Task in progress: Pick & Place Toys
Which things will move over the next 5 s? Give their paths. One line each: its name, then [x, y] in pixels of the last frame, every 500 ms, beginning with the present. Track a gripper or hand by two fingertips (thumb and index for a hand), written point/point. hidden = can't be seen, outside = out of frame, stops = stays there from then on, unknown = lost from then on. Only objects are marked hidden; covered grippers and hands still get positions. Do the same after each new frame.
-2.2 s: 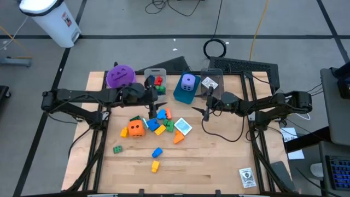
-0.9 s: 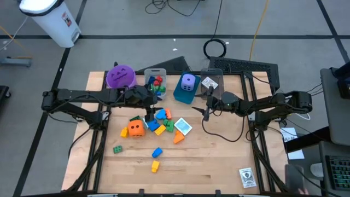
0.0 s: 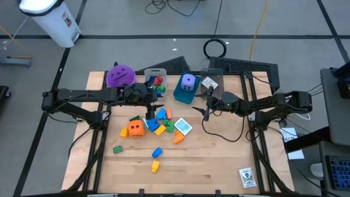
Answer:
robot's left gripper: [164, 97]/[165, 105] [164, 97]/[165, 105] [164, 100]/[165, 108] [164, 109]/[164, 117] [167, 118]/[168, 125] [171, 124]/[171, 131] [171, 123]/[171, 131] [163, 121]/[164, 128] [155, 120]/[156, 127] [164, 119]/[164, 126] [168, 119]/[168, 125]

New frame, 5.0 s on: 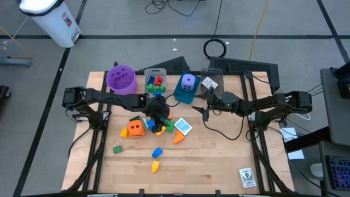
human hand: outside outside [290, 187]/[295, 178] [289, 184]/[294, 178] [288, 180]/[293, 177] outside outside outside outside outside outside
robot's left gripper: [168, 119]/[168, 125] [168, 115]/[168, 122] [160, 118]/[160, 124] [159, 112]/[161, 118] [159, 107]/[161, 113] [160, 108]/[162, 113] [161, 111]/[164, 116] [161, 116]/[162, 118] [159, 117]/[159, 117] [163, 112]/[163, 112] [160, 102]/[161, 106]

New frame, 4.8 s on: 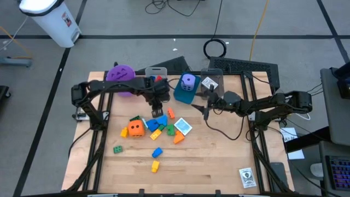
robot's left gripper: [161, 107]/[161, 108] [156, 102]/[158, 108] [155, 102]/[156, 108] [166, 104]/[167, 111] [172, 103]/[172, 110] [172, 101]/[173, 108] [176, 94]/[176, 102] [176, 94]/[176, 101] [167, 90]/[168, 98] [158, 104]/[158, 111] [151, 113]/[152, 120]

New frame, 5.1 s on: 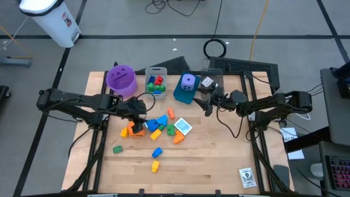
robot's left gripper: [147, 114]/[149, 121] [137, 120]/[139, 126] [137, 116]/[140, 122] [136, 114]/[141, 121] [137, 118]/[141, 128] [134, 119]/[137, 129] [131, 119]/[135, 131] [132, 119]/[137, 130] [135, 117]/[140, 129] [137, 120]/[140, 133] [136, 122]/[139, 135]
robot's right gripper: [193, 98]/[195, 89] [192, 103]/[193, 94] [192, 127]/[190, 116] [191, 125]/[190, 114] stops

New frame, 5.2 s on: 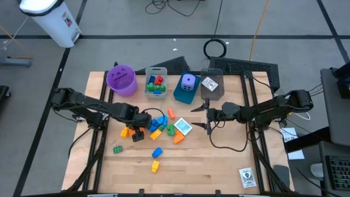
orange die: [136, 129] [136, 129] [136, 129] [136, 128] [141, 119] [147, 108] [160, 95] [177, 89] [181, 92] [183, 93] [183, 95]
robot's left gripper: [135, 123]/[138, 136] [134, 124]/[137, 137] [135, 124]/[137, 137] [135, 123]/[137, 135] [137, 122]/[139, 132] [142, 108]/[144, 119] [163, 88]/[164, 99] [183, 82]/[180, 93] [186, 85]/[184, 96] [187, 87]/[184, 97] [187, 90]/[185, 100]
robot's right gripper: [191, 123]/[190, 112] [191, 123]/[190, 112] [191, 123]/[190, 112] [191, 123]/[190, 112] [191, 123]/[190, 112] [191, 123]/[190, 112] [192, 123]/[193, 112] [195, 126]/[196, 116] [195, 126]/[196, 116] [195, 122]/[197, 112] [193, 105]/[196, 97]

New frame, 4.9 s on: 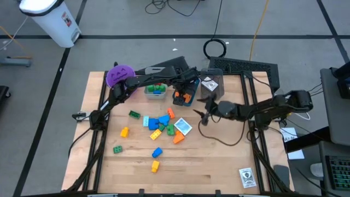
robot's left gripper: [187, 90]/[184, 100] [188, 89]/[185, 100] [190, 90]/[187, 101] [189, 89]/[186, 100] [191, 89]/[188, 100] [191, 77]/[189, 90] [167, 65]/[167, 79] [169, 82]/[170, 95] [174, 96]/[173, 111] [172, 107]/[169, 123] [173, 110]/[170, 125]
robot's right gripper: [193, 109]/[196, 100] [191, 97]/[192, 95] [189, 95]/[189, 95] [186, 96]/[186, 96] [188, 97]/[188, 97] [187, 96]/[187, 95] [191, 97]/[191, 96] [196, 98]/[196, 96] stops

